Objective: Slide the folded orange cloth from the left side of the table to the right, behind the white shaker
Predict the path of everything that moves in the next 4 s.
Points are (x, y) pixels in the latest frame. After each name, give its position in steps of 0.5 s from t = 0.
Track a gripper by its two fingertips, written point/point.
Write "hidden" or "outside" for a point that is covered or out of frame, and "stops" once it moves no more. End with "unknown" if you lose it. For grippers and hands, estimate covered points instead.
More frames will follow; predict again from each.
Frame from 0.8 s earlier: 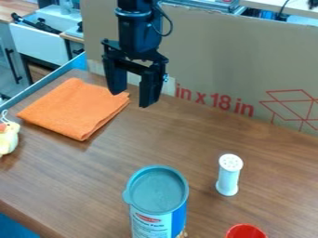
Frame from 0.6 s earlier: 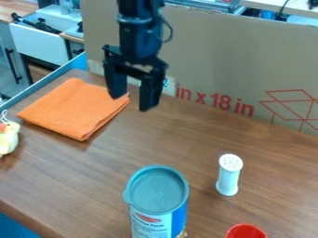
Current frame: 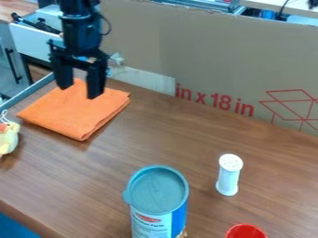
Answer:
folded orange cloth: (76, 108) (78, 108) (89, 106) (101, 105) (112, 103) (145, 117) (178, 131) (191, 136) (190, 136)
black robot gripper: (65, 88)/(95, 97) (50, 90)/(78, 98) (60, 96)/(86, 103) (70, 102)/(95, 108) (80, 108)/(103, 113) (111, 122)/(135, 128) (142, 135)/(167, 143) (148, 121)/(175, 130) (136, 88)/(166, 99)

